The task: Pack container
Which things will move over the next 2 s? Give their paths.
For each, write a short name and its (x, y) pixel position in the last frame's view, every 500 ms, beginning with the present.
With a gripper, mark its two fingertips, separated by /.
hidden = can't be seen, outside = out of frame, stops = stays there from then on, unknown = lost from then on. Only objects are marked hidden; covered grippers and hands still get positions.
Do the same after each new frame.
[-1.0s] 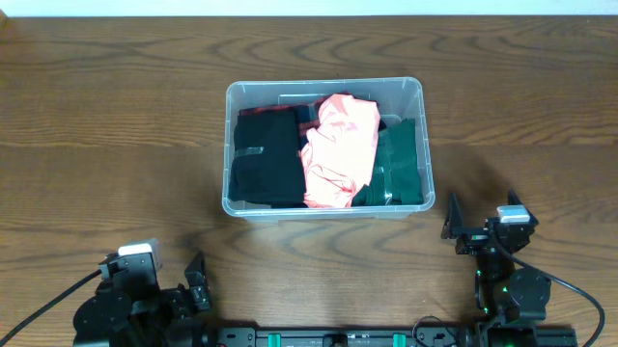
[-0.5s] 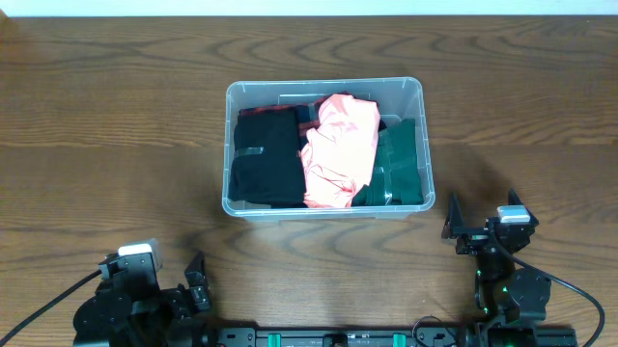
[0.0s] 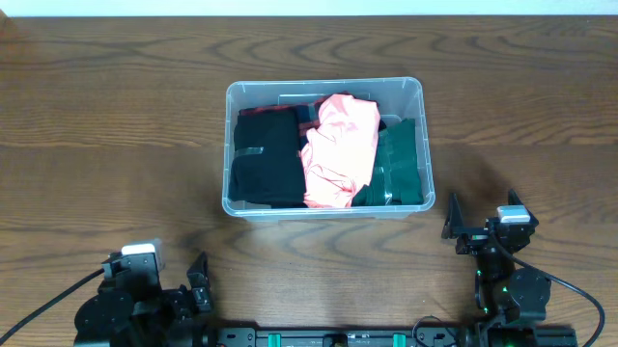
robot's left gripper: (148, 248)/(208, 248) (170, 197)/(224, 202) (182, 186)/(233, 193) stops

